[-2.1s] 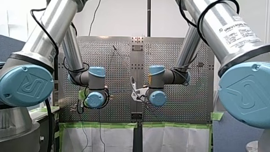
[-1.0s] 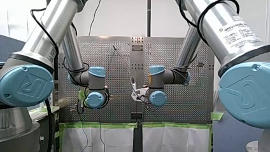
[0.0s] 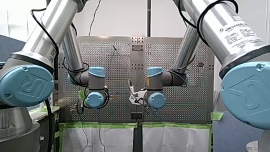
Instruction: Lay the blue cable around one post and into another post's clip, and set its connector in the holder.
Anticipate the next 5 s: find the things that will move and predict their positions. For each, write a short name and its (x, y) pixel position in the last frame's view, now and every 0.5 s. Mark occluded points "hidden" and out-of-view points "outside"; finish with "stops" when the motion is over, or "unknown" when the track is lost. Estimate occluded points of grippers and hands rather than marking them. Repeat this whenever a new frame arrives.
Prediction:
blue cable: (100, 120) (99, 119) (97, 119) (97, 119) (98, 114) (102, 105) (106, 95) (104, 88) (102, 85) stops
robot's left gripper: (106, 93) (106, 93) (103, 94) (102, 95) (101, 91) (104, 77) (104, 61) (102, 43) (102, 36) (101, 37) (104, 40)
robot's right gripper: (144, 94) (141, 95) (141, 95) (142, 94) (148, 83) (145, 65) (144, 43) (145, 25) (143, 25) (143, 31) (144, 30)

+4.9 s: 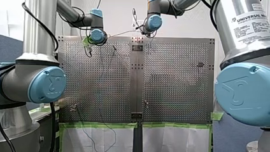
blue cable: (102, 87) (102, 87) (102, 88) (102, 90) (104, 92) (105, 91) (111, 85) (114, 85) (117, 84) (123, 85) (125, 87)
robot's left gripper: (103, 39) (105, 39) (107, 41) (107, 46) (109, 55) stops
robot's right gripper: (144, 30) (146, 32) (147, 37) (150, 41) (155, 48) (164, 54) (173, 63) (178, 82) (183, 100) (186, 115) (186, 118)

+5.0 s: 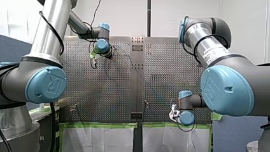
robot's right gripper: (186, 118) (189, 124) (191, 136) (192, 148) (191, 147) (189, 136) (185, 125) (182, 113) (182, 100) (182, 87) (182, 85)

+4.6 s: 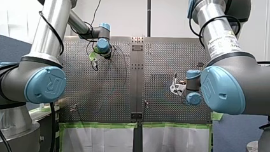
robot's left gripper: (108, 56) (111, 57) (110, 58) (111, 62) (109, 62) (104, 61) (100, 58) (95, 41) (97, 36) (100, 30) (100, 23)
robot's right gripper: (182, 85) (182, 86) (183, 94) stops

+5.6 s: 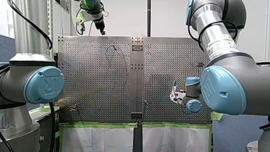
robot's left gripper: (102, 29) (102, 30) (102, 30) (102, 30) (102, 30) (102, 30) (102, 30) (102, 30) (107, 35) (114, 46) (125, 63)

